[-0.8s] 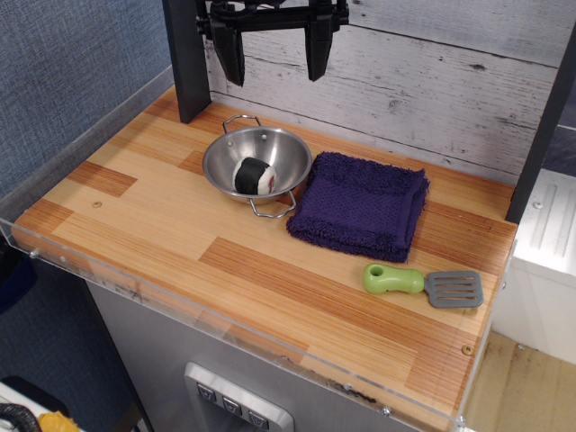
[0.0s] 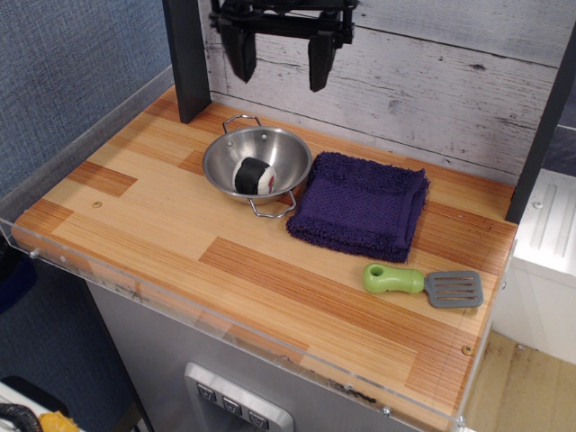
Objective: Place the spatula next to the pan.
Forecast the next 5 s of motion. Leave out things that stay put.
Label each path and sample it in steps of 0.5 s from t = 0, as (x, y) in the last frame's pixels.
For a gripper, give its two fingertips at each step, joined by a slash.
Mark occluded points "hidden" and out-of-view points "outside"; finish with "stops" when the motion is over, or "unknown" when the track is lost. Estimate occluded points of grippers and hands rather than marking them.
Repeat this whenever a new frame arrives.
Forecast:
gray spatula with green handle: (423, 284) (423, 284) (423, 284) (423, 285) (423, 290) (422, 294) (422, 299) (418, 289) (398, 240) (301, 185) (199, 134)
black robot gripper: (245, 81)/(316, 89) (288, 113)/(339, 141) (317, 185)/(347, 234) (353, 229)/(373, 292) (370, 252)/(384, 298) (388, 275)/(396, 305) (405, 298)/(407, 311) (400, 288)/(403, 302) (378, 241)/(383, 253) (278, 186)/(287, 198) (175, 136)/(187, 147)

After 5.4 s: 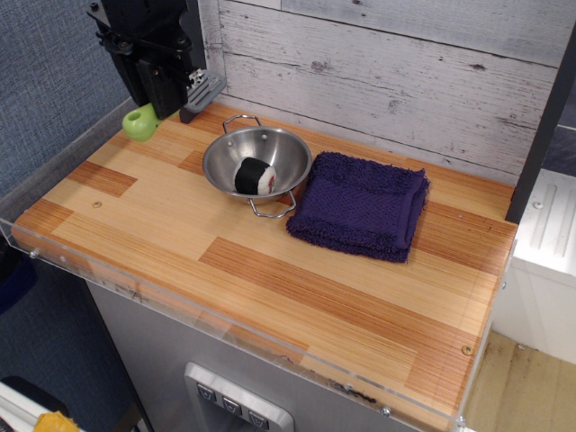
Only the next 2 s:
gray spatula with green handle: (175, 105) (176, 122) (172, 137) (167, 153) (162, 168)
black robot gripper: (151, 107)/(165, 118) (155, 124)/(169, 134) (151, 139)/(166, 149) (148, 155)/(164, 165) (144, 170)/(161, 180)

